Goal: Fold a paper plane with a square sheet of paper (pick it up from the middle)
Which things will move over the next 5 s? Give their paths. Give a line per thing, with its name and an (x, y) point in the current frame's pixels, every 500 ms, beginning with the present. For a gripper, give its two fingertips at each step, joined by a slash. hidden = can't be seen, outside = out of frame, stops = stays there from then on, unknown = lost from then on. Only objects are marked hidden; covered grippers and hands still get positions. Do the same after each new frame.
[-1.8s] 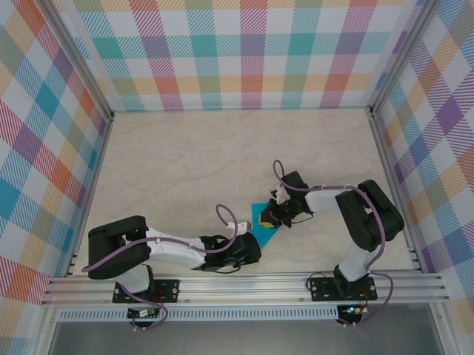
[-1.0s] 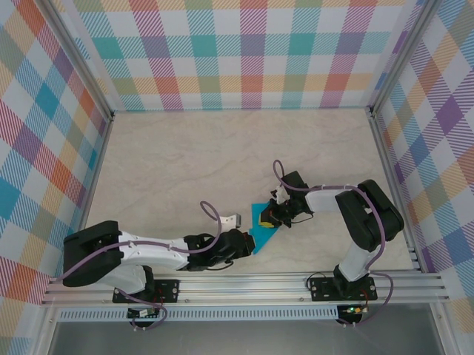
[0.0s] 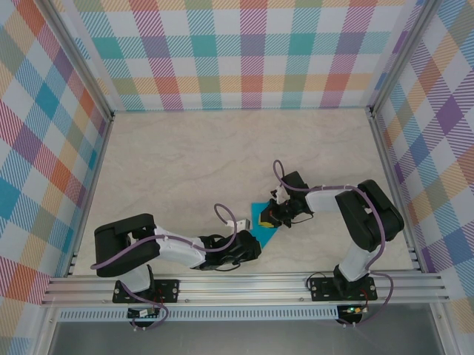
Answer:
blue folded paper: (263, 223) (267, 224) (266, 224) (266, 224) (266, 224) (265, 224) (265, 224) (264, 224) (264, 220) (264, 215) (274, 203)
robot's left gripper: (259, 248)/(259, 248) (256, 250)/(256, 250) (256, 224)/(256, 224) (259, 227)/(259, 227) (259, 229)/(259, 229) (257, 230)/(257, 230) (256, 229)/(256, 229) (256, 229)/(256, 228) (256, 228)/(256, 228) (255, 228)/(256, 228) (239, 221)/(240, 221)
robot's right gripper: (260, 224)/(260, 224) (262, 224)/(263, 224) (277, 220)/(288, 226) (274, 225)/(284, 232) (273, 226)/(282, 234) (271, 224)/(278, 231) (267, 218)/(275, 225) (264, 220)/(271, 226) (261, 218)/(264, 222) (261, 219)/(261, 219) (273, 199)/(273, 199)

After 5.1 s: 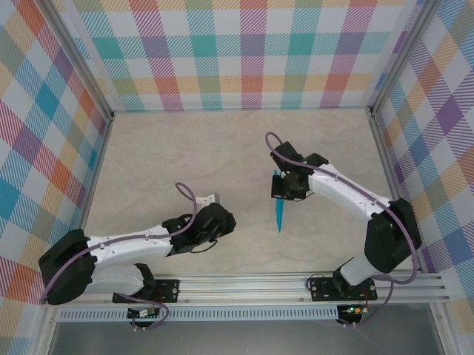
blue folded paper: (279, 198) (260, 214) (250, 222) (249, 219) (248, 217) (251, 217) (253, 217) stops
robot's left gripper: (231, 219)/(232, 219) (204, 221)/(207, 220) (203, 222)/(205, 221) (215, 224)/(218, 223) (223, 226)/(226, 225) (229, 227)/(238, 224) (234, 227)/(244, 223) (236, 225)/(245, 221) (240, 222)/(250, 218) (240, 222)/(250, 217) (246, 221)/(255, 217)
robot's right gripper: (280, 195)/(280, 195) (258, 212)/(260, 211) (231, 218)/(248, 215) (249, 226)/(250, 226) (253, 224)/(253, 224) (259, 225)/(260, 226) stops

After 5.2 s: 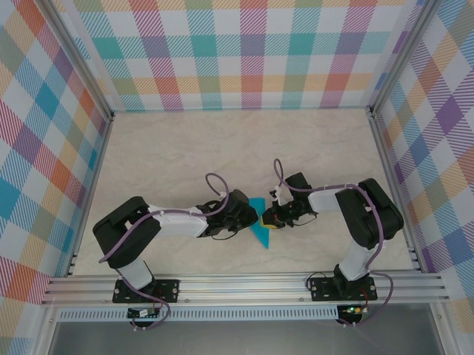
blue folded paper: (257, 217) (257, 217) (253, 216) (253, 215) (254, 215) (254, 215) (253, 214) (253, 213) (250, 212) (263, 206) (265, 206)
robot's left gripper: (249, 219)/(255, 217) (251, 218)/(251, 218) (246, 216)/(246, 216) (246, 216)/(246, 216) (248, 215)/(248, 215) (248, 216)/(248, 216) (247, 215)/(248, 215) (243, 217)/(249, 214) (219, 205)/(233, 197) (215, 211)/(228, 203) (225, 213)/(239, 206)
robot's right gripper: (261, 224)/(261, 224) (261, 221)/(263, 222) (260, 221)/(266, 220) (253, 240)/(260, 233) (249, 236)/(256, 227) (249, 231)/(254, 223) (251, 228)/(255, 223) (253, 225)/(254, 224) (250, 223)/(250, 223) (262, 218)/(264, 217) (266, 220)/(268, 219)

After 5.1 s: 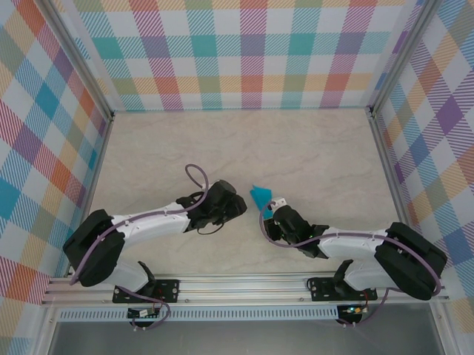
robot's left gripper: (229, 213)/(242, 206) (237, 212)/(247, 207) (250, 208)/(258, 205) (265, 204)/(271, 201) stops

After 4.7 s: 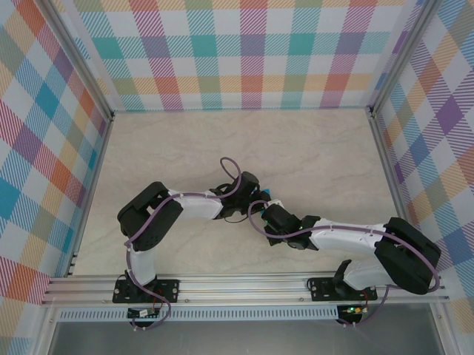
blue folded paper: (265, 209) (264, 207) (264, 207) (264, 204) (265, 203) (267, 204) (269, 205) (268, 204) (267, 202) (268, 202) (272, 201)
robot's left gripper: (263, 205)/(270, 202) (263, 201)/(271, 197) (262, 200)/(273, 196) (260, 200)/(271, 196) (263, 201)/(272, 199) (270, 202)/(279, 200) (270, 205)/(279, 204) (266, 199)/(278, 197) (257, 200)/(271, 196) (266, 203)/(277, 200) (272, 202)/(282, 199)

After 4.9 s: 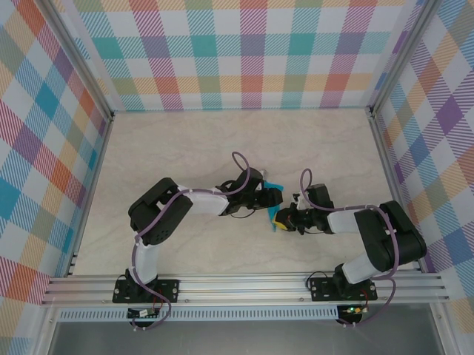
blue folded paper: (273, 201) (271, 201) (269, 201) (268, 201) (268, 201) (268, 201) (260, 205) (247, 210) (238, 214) stops
robot's left gripper: (271, 201)/(282, 199) (272, 201)/(282, 199) (261, 200)/(275, 196) (221, 196)/(237, 188) (224, 202)/(241, 194) (228, 202)/(244, 194) (227, 203)/(243, 196) (211, 201)/(227, 193) (230, 198)/(242, 195) (241, 201)/(242, 201) (242, 206)/(242, 206)
robot's right gripper: (272, 221)/(273, 221) (274, 214)/(280, 218) (275, 211)/(282, 215) (264, 215)/(274, 213) (272, 202)/(286, 202) (266, 211)/(282, 212) (268, 210)/(268, 210) (242, 213)/(242, 213) (243, 223)/(243, 223) stops

